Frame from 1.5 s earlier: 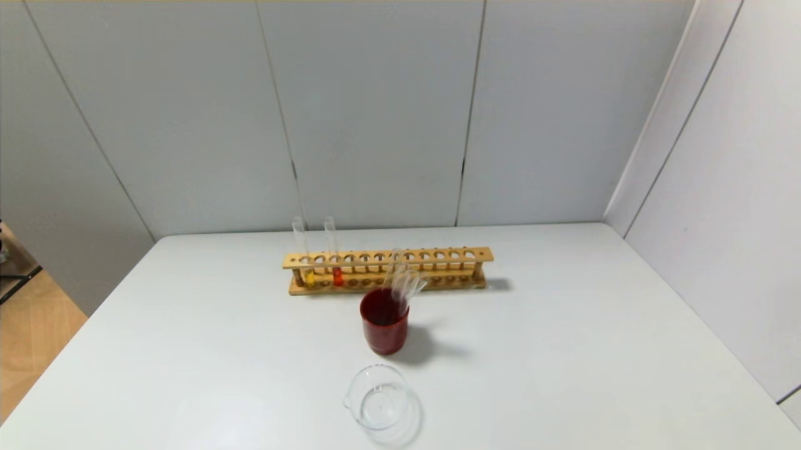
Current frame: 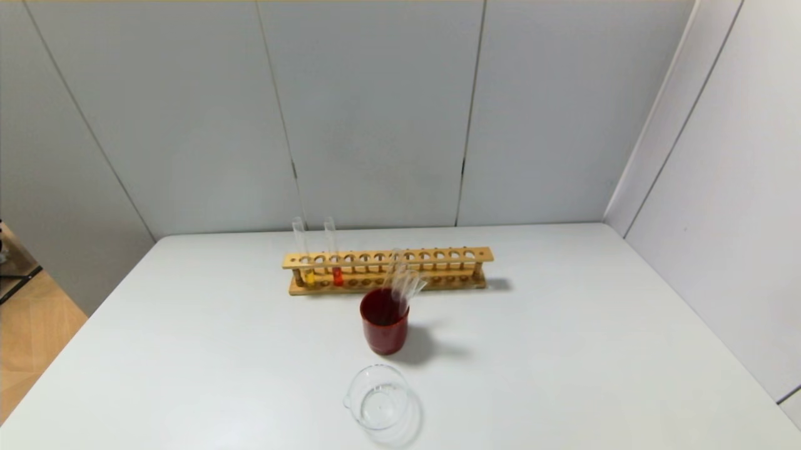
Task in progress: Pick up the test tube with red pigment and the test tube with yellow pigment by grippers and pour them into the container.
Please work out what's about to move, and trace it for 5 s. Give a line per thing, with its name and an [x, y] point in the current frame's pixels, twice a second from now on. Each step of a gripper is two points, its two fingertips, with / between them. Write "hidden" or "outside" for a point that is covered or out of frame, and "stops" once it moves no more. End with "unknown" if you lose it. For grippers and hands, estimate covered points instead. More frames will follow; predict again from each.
robot's left gripper: outside [13, 168]/[100, 171] [142, 194]/[207, 197] [209, 227]/[264, 234] [237, 247]/[282, 254] [257, 244]/[296, 256] [270, 242]/[308, 255] [279, 242]/[315, 254] [292, 241]/[327, 255] [285, 238]/[321, 251] [286, 236]/[322, 249]

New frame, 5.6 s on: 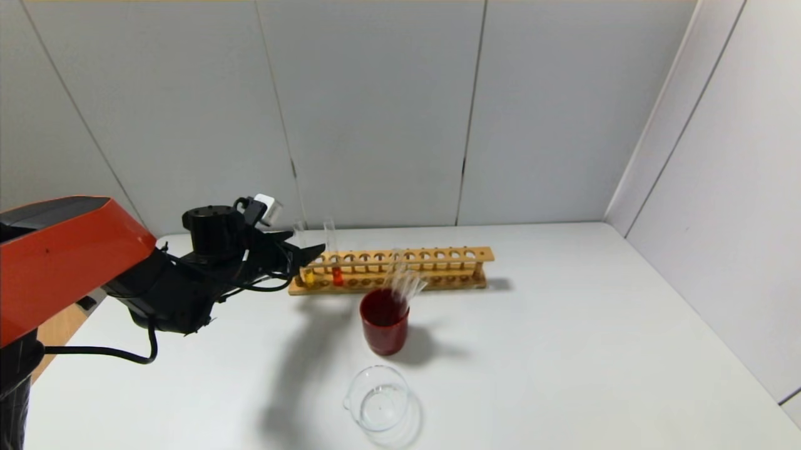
test tube with yellow pigment: [304, 252] [302, 252] [286, 228] [269, 202] [248, 197] [217, 250] [186, 303] [165, 339] hidden hidden hidden
robot's left gripper: [296, 237]/[324, 248] [308, 243]/[314, 245] [307, 240]/[313, 243] [291, 204]/[298, 206] [244, 162]/[253, 164] [178, 258]/[188, 263] [155, 306]/[165, 312] [203, 325]/[211, 335] [259, 329]/[265, 340] [289, 338]/[294, 350] [302, 342]/[306, 354]

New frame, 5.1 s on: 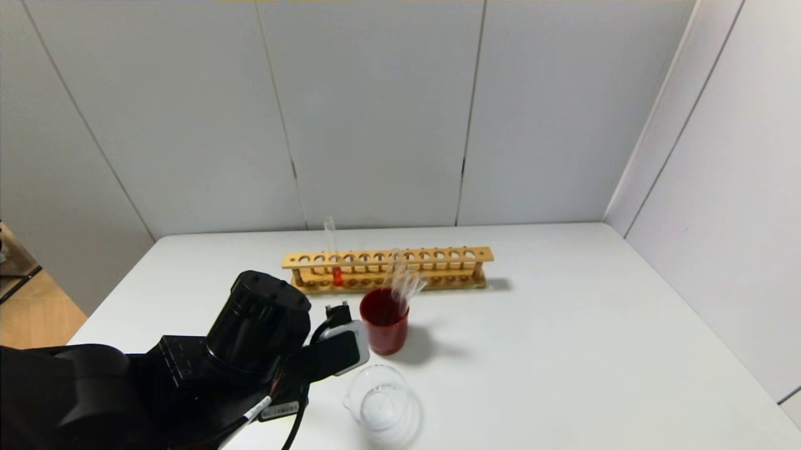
robot's left gripper: [303, 336]/[306, 348] [312, 331]/[313, 342] [314, 329]/[314, 340] [318, 335]/[318, 346] [315, 338]/[314, 349] [315, 342]/[313, 353] [316, 342]/[314, 353] [321, 340]/[318, 351] [320, 339]/[317, 350] [326, 339]/[323, 350] [326, 342]/[323, 353]

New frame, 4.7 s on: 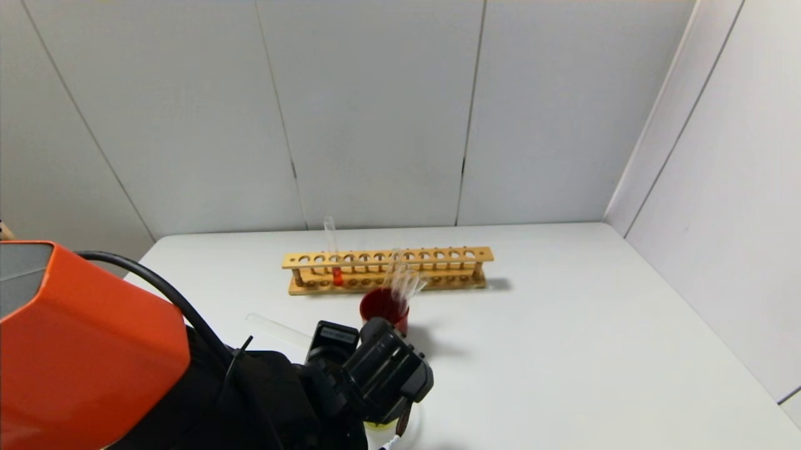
test tube with yellow pigment: [314, 344] [316, 348] [320, 352] [317, 351] [316, 352] [319, 349] [323, 340] [327, 332] hidden [335, 265] [358, 257]
robot's left gripper: [327, 340]/[324, 351] [328, 344]/[324, 354] [334, 348]/[329, 358] [331, 345]/[326, 355] [331, 348]/[326, 358] [330, 350]/[324, 360] [341, 339]/[337, 349] [334, 320]/[337, 331] [348, 309]/[358, 319] [343, 243]/[355, 249] [366, 238]/[376, 244]

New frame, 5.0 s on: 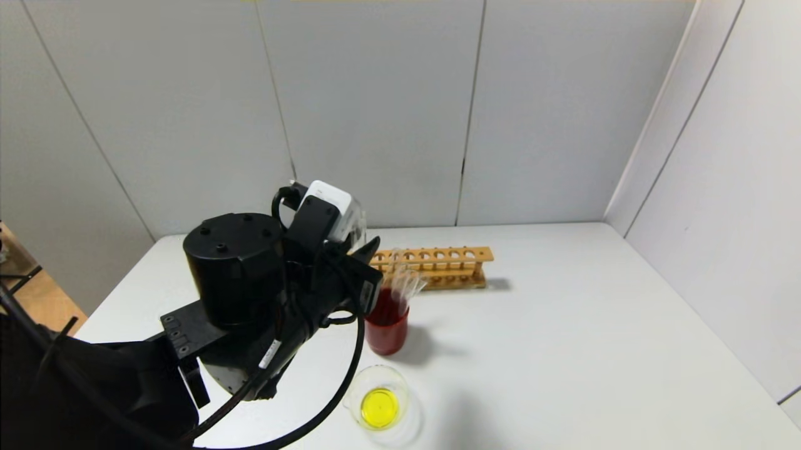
test tube with yellow pigment: [358, 257] [368, 270] [372, 288] [371, 296] stops
robot's left gripper: [366, 238]/[376, 244] [374, 251]/[384, 255] [376, 268]/[385, 272] [375, 279]/[384, 282] [365, 279]/[393, 290] [346, 257]/[401, 281] [282, 253]/[346, 275] [239, 289]/[309, 306] [252, 273]/[318, 285] [281, 256]/[337, 266] [293, 249]/[342, 258]

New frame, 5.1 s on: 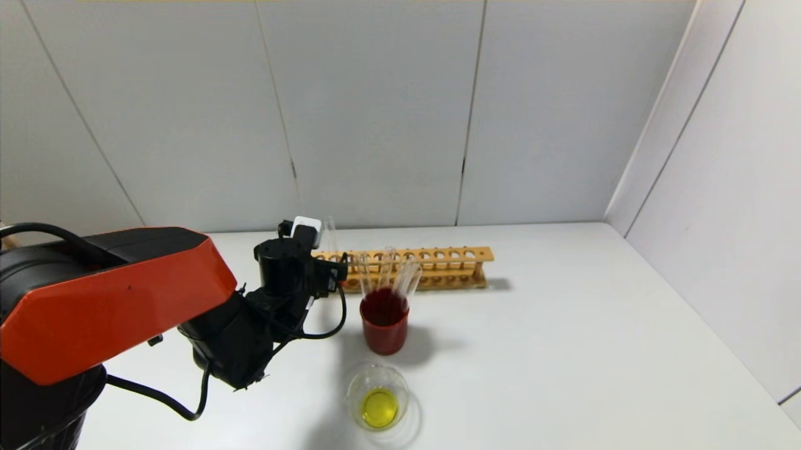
test tube with red pigment: [334, 251] [334, 251] [334, 251] [334, 251] [334, 251] [335, 251] [332, 246] [320, 197] [288, 176] [259, 262] [263, 346]
robot's left gripper: [296, 248]/[344, 257] [302, 236]/[348, 244] [302, 236]/[348, 244] [301, 235]/[347, 242] [304, 234]/[346, 238] [323, 235]/[334, 237] [323, 233]/[332, 234] [317, 184]/[326, 186] [294, 155]/[306, 159] [267, 220]/[280, 228] [286, 311]/[297, 321]

